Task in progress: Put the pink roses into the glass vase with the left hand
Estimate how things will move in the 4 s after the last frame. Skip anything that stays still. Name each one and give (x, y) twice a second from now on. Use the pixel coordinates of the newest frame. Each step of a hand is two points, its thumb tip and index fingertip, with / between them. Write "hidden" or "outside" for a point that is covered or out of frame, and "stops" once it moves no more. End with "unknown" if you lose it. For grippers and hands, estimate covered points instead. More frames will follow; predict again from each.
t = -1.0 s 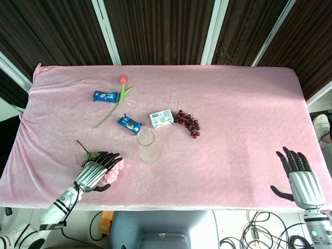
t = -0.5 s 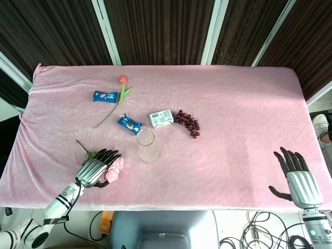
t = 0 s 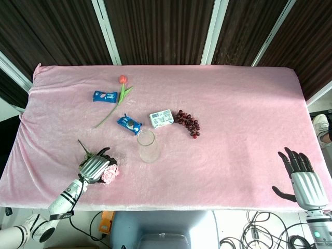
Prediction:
pink rose bouquet: (101, 167) (101, 157) (102, 135) (120, 119) (131, 123) (138, 127) (146, 130) (150, 134) (150, 133)
left robot hand: (106, 181)/(117, 164) (113, 160)/(111, 154) (116, 126)/(113, 121) (134, 107)/(133, 102) (145, 111)/(143, 106) (151, 118)/(148, 108) (155, 126)/(152, 102) (158, 141)/(155, 105) (142, 155)/(141, 114)
right robot hand: (272, 187)/(279, 152) (273, 188)/(279, 154) (273, 190)/(278, 154) (273, 190)/(277, 155) (273, 191)/(278, 156) (274, 191)/(278, 156) (275, 191)/(281, 156) (276, 191)/(282, 156) (274, 194)/(278, 158)

